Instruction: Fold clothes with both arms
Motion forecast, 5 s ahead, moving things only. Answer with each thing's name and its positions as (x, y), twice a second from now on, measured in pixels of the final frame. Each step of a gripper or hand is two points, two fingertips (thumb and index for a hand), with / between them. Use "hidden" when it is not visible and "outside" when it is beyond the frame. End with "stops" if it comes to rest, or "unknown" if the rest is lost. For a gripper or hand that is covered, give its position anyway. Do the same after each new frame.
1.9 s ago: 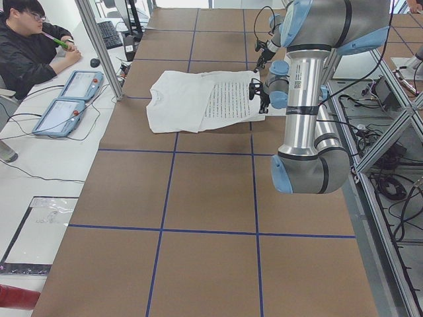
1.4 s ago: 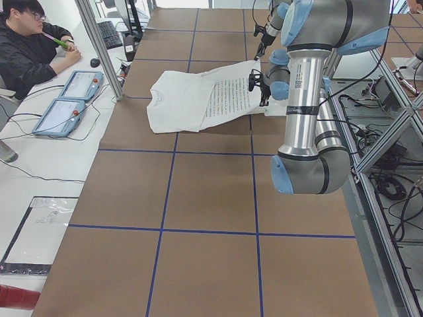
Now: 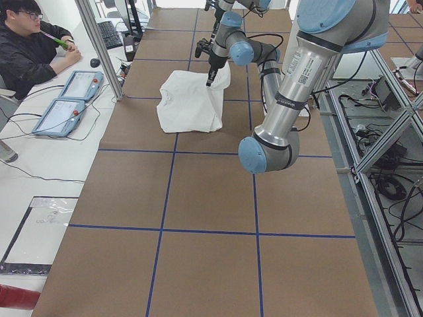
white printed shirt: (192, 101) (190, 101) (187, 101) (187, 101) (187, 101) (187, 101) (187, 101) (187, 101) (187, 101) (182, 114) (169, 123)
hand on the left: (74, 50)/(80, 53) (45, 40)/(45, 39) (16, 29)/(11, 25) (14, 27)/(9, 21) (12, 25)/(7, 17) (11, 26)/(7, 18) (10, 27)/(7, 19) (10, 27)/(6, 21) (9, 28)/(6, 22) (9, 28)/(3, 21) (10, 31)/(5, 26)
robot's left gripper: (207, 86)/(207, 86) (180, 102)/(180, 102) (169, 119)/(169, 119) (168, 123)/(168, 122) (171, 119)/(176, 112) (196, 124)/(201, 112) (207, 130)/(210, 119) (208, 127)/(210, 121) (208, 124)/(209, 124) (185, 140)/(185, 139) (136, 149)/(137, 149)
robot's right gripper: (212, 38)/(212, 38) (189, 43)/(189, 43) (179, 60)/(179, 60) (179, 65)/(180, 64) (178, 65)/(180, 58) stops

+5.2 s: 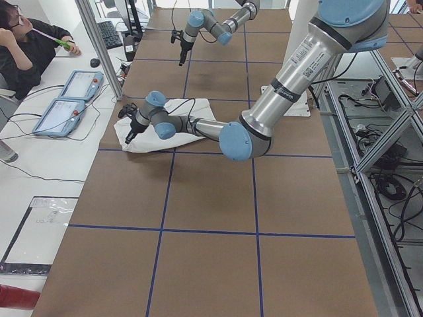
white printed shirt: (164, 126) (164, 127) (163, 127) (163, 127) (163, 127) (163, 127) (163, 127) (172, 119) (184, 106) (188, 102) (188, 102)
hand on the left: (11, 32)/(5, 28) (14, 29)/(8, 25) (17, 27)/(10, 21) (17, 26)/(10, 19) (15, 26)/(8, 19) stops
robot's left gripper: (128, 144)/(128, 143) (121, 142)/(126, 137) (121, 142)/(131, 133) (123, 142)/(132, 132) stops
robot's right gripper: (180, 66)/(181, 57) (179, 70)/(181, 61) (169, 89)/(174, 82) (171, 103)/(176, 97) (171, 104)/(175, 98) (172, 104)/(175, 98) (174, 103)/(174, 102) (178, 94)/(178, 94) (199, 82)/(199, 81) (202, 79)/(203, 76) (187, 81)/(190, 73)

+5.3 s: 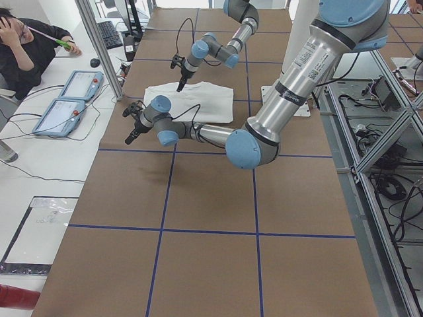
robot's right gripper: (178, 91)/(182, 81) (178, 97)/(181, 86) (180, 98)/(182, 86) (183, 93)/(184, 80) (186, 84)/(185, 71) (187, 74)/(185, 61) (186, 77)/(186, 66) (173, 86)/(173, 75) (170, 88)/(171, 77) (172, 85)/(172, 73) (170, 77)/(170, 65)

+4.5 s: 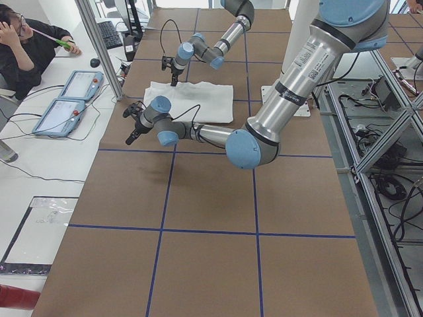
robot's left gripper: (128, 143)/(138, 133) (129, 141)/(139, 131) (143, 132)/(152, 120) (184, 124)/(190, 109) (213, 124)/(216, 109) (215, 122)/(216, 109) (215, 123)/(216, 110) (217, 124)/(219, 111) (220, 125)/(222, 114) (224, 125)/(226, 115) (227, 125)/(228, 116)
robot's right gripper: (172, 86)/(172, 74) (170, 78)/(170, 66) (181, 68)/(181, 59) (206, 64)/(207, 58) (217, 64)/(219, 59) stops

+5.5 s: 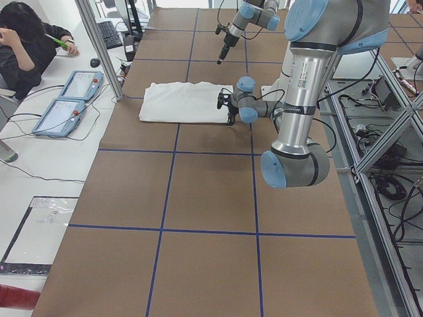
green-handled grabber stick: (52, 37) (44, 35) (46, 36) (50, 35) (54, 35) (55, 34) (55, 33) (56, 34) (56, 34) (58, 34) (59, 32)
hand on the left: (13, 32)/(7, 28) (46, 35)/(49, 35) (70, 45)/(76, 47) (72, 45)/(77, 47) (73, 44)/(79, 46) (74, 44)/(79, 46) (73, 44)/(78, 46) stops
robot's right gripper: (218, 65)/(219, 59) (218, 65)/(219, 59) (218, 65)/(219, 59) (218, 65)/(219, 59) (218, 66)/(221, 61) (220, 75)/(227, 72) (220, 86)/(228, 83) (223, 89)/(230, 85) (223, 90)/(230, 86) stops

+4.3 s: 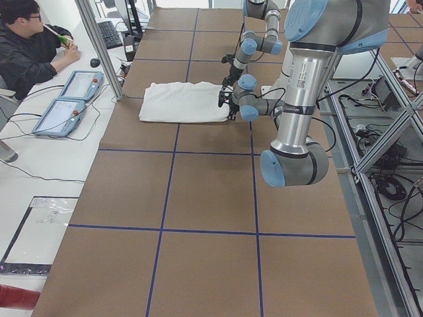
white printed shirt: (186, 102) (186, 102) (186, 102) (186, 102) (187, 102) (187, 101) (193, 100) (203, 97) (214, 95) (210, 97) (206, 98)
green-handled grabber stick: (57, 35) (59, 33) (60, 31) (59, 30) (59, 30) (58, 29) (58, 29) (58, 28) (57, 28) (62, 28) (62, 30)
hand on the right: (65, 39)/(69, 44) (67, 39)/(72, 44) (68, 40)/(74, 44) (68, 40)/(74, 45) (68, 41)/(74, 46) (68, 42)/(74, 47) (68, 42)/(75, 45) (68, 40)/(76, 43) (69, 38)/(77, 40) (64, 36)/(68, 29) (64, 36)/(69, 32)
robot's left gripper: (229, 118)/(229, 118) (229, 118)/(229, 118) (229, 117)/(229, 117) (229, 117)/(229, 116) (229, 116)/(229, 116) (229, 114)/(229, 114) (235, 101)/(235, 100) (249, 77)/(249, 77) (239, 81)/(239, 81) (218, 89)/(218, 88) (199, 97)/(199, 97)
robot's right gripper: (223, 90)/(230, 87) (223, 91)/(229, 88) (223, 92)/(227, 90) (222, 93)/(227, 90) (222, 94)/(227, 91) (223, 92)/(223, 91) (230, 72)/(231, 72) (241, 60)/(242, 60) (235, 60)/(236, 60) (221, 66)/(221, 66) (206, 73)/(206, 73)

